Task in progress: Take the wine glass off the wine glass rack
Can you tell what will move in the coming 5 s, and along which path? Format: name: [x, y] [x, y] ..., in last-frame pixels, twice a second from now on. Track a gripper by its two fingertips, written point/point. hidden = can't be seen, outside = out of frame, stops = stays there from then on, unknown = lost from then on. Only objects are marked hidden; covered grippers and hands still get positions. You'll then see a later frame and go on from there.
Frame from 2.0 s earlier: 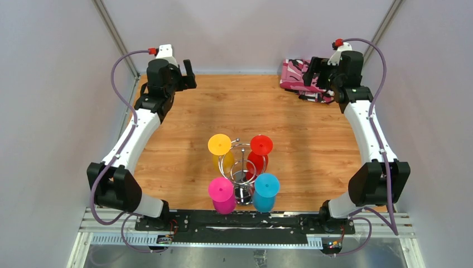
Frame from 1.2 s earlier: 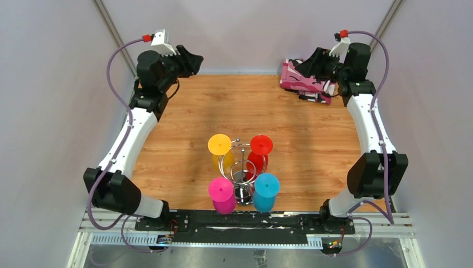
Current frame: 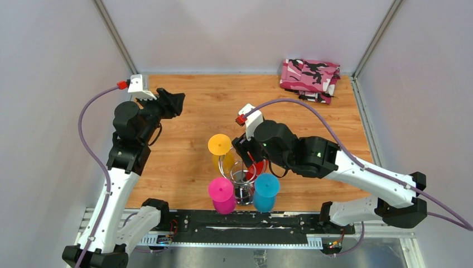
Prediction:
yellow wine glass: [222, 154] [222, 154] [222, 153] [222, 151] [225, 139] [229, 120] [222, 107] [221, 96] [224, 89] [227, 87] [227, 87]
red wine glass: [258, 156] [258, 156] [258, 156] [258, 154] [261, 142] [263, 123] [256, 109] [251, 98] [254, 92] stops
pink wine glass: [222, 195] [222, 195] [222, 195] [221, 192] [224, 178] [227, 158] [221, 144] [219, 130] [221, 123] stops
blue wine glass: [265, 192] [265, 192] [265, 192] [263, 190] [266, 177] [267, 159] [259, 143] [256, 128] [258, 122] stops
chrome wire glass rack: [242, 174] [242, 174] [242, 174] [242, 171] [245, 159] [247, 141] [240, 128] [238, 116] [241, 110] stops
robot's right gripper: [237, 150]/[251, 136] [238, 152]/[248, 143] [235, 149]/[237, 147] [236, 147]/[238, 145] [237, 136]/[239, 134] [242, 114]/[244, 113] [238, 100]/[241, 98] [235, 87]/[237, 86] [238, 81]/[240, 80] [239, 79]/[244, 76] [239, 76]/[257, 67]

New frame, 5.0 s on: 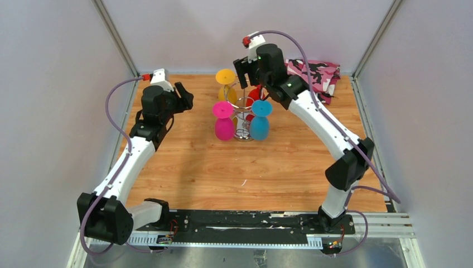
yellow wine glass: [227, 87] [227, 87] [227, 87] [227, 87] [227, 87] [227, 87] [226, 83] [223, 78] [218, 67] [208, 56] [230, 40]
robot's left gripper: [179, 97]/[192, 94] [201, 74]/[210, 70] [210, 77]/[209, 71] [212, 78]/[212, 73] [220, 80]/[222, 75] [221, 79]/[222, 77] [222, 76]/[222, 76] [220, 70]/[220, 70] [218, 65]/[218, 64] [207, 52]/[207, 52] [217, 42]/[217, 42]
robot's right gripper: [240, 75]/[260, 66] [272, 76]/[295, 70] [286, 79]/[310, 75] [286, 81]/[310, 78] [288, 81]/[312, 78] [288, 82]/[311, 80] [287, 82]/[310, 80] [287, 83]/[309, 80] [287, 83]/[309, 81] [288, 84]/[310, 82] [293, 81]/[314, 80]

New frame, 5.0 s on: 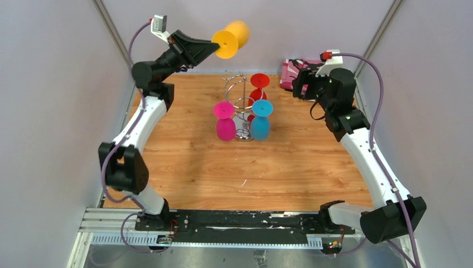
yellow wine glass: [232, 38] [251, 61] [251, 69] [252, 71] [256, 68] [258, 63] [259, 61] [260, 59] [262, 61] [275, 56] [300, 55]
robot's left gripper: [218, 43]/[218, 43] [229, 70]/[229, 70] [228, 85]/[228, 86] [231, 84]/[230, 85] [235, 79]/[234, 79] [230, 64]/[230, 64] [228, 56]/[228, 56] [228, 51]/[228, 51] [227, 51]/[226, 52] [224, 46]/[224, 46] [198, 21]/[198, 21]
robot's right gripper: [293, 81]/[314, 79] [285, 73]/[298, 68] [287, 64]/[286, 60] [275, 66]/[271, 59] [267, 67]/[262, 60] [269, 69]/[265, 62] [270, 66]/[267, 63] [270, 65]/[268, 64] [270, 68]/[270, 68] [280, 63]/[279, 62] [304, 52]/[305, 52]

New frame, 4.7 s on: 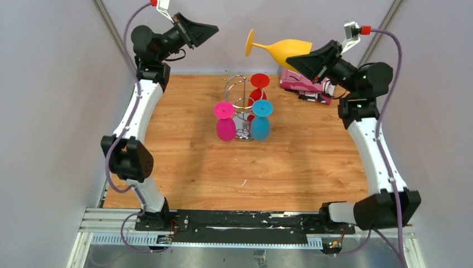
yellow wine glass: [283, 51] [312, 58] [327, 81] [329, 99] [327, 108] stops
robot's left gripper: [217, 27]/[217, 27] [189, 49]/[189, 49] [182, 66]/[182, 66] [191, 85]/[191, 85] [192, 86]/[192, 86] [192, 87]/[193, 87] [193, 87]/[193, 87] [193, 87]/[193, 87] [196, 88]/[197, 88] stops
robot's right gripper: [288, 58]/[288, 57] [314, 58]/[315, 58] [324, 76]/[325, 76] [321, 98]/[322, 98] [318, 106]/[319, 106] [319, 109]/[320, 109] [317, 110]/[324, 109] [322, 104]/[331, 103] [311, 81]/[318, 81] [277, 73]/[280, 74] [271, 77]/[273, 78]

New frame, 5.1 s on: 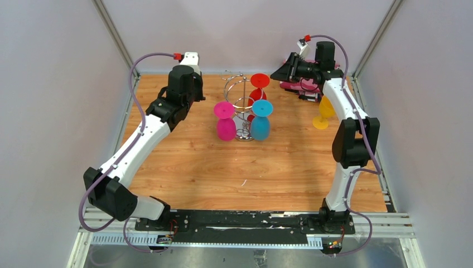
red wine glass: [257, 90] [254, 87] [258, 88] [255, 89] [255, 88] [259, 86] [257, 85] [259, 82] [265, 79] [267, 70] [278, 49]
robot's left gripper: [199, 86]/[199, 86] [199, 86]/[199, 86] [199, 87]/[199, 87] [199, 87]/[199, 87] [198, 87]/[199, 87] [198, 87]/[199, 87] [198, 87]/[199, 87] [198, 87]/[199, 87] [198, 87]/[199, 87] [197, 88]/[198, 88] [197, 77]/[201, 76]
robot's right gripper: [270, 76]/[272, 78] [264, 79]/[266, 80] [264, 78]/[266, 80] [263, 74]/[265, 75] [262, 74]/[263, 75] [261, 70]/[261, 70] [261, 69]/[261, 69] [266, 64]/[266, 64] [273, 61]/[273, 61] [276, 52]/[276, 52] [292, 29]/[292, 29]

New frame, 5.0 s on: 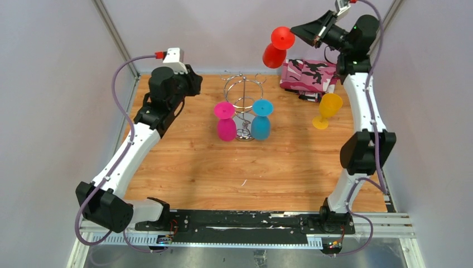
red wine glass: [278, 49] [272, 53] [256, 63] [245, 65] [230, 69] [221, 75] [219, 75] [195, 47] [178, 62] [173, 86] [176, 96]
robot's left gripper: [197, 77]/[201, 77] [216, 58]/[221, 61] [224, 59]/[221, 62] [226, 64]/[222, 67] [232, 74]/[228, 78] [220, 83]/[217, 87] [220, 82]/[218, 83] [203, 46]/[204, 46] [176, 55]/[178, 54] [178, 82]/[180, 82] [181, 93]/[183, 93]
robot's right gripper: [291, 29]/[291, 30] [292, 34]/[292, 34] [276, 46]/[276, 46] [263, 46]/[263, 46] [259, 47]/[259, 47] [256, 57]/[256, 57] [257, 55]/[257, 55] [270, 61]/[271, 57] [276, 67]/[281, 65] [281, 67]/[288, 67] [283, 68]/[290, 69]

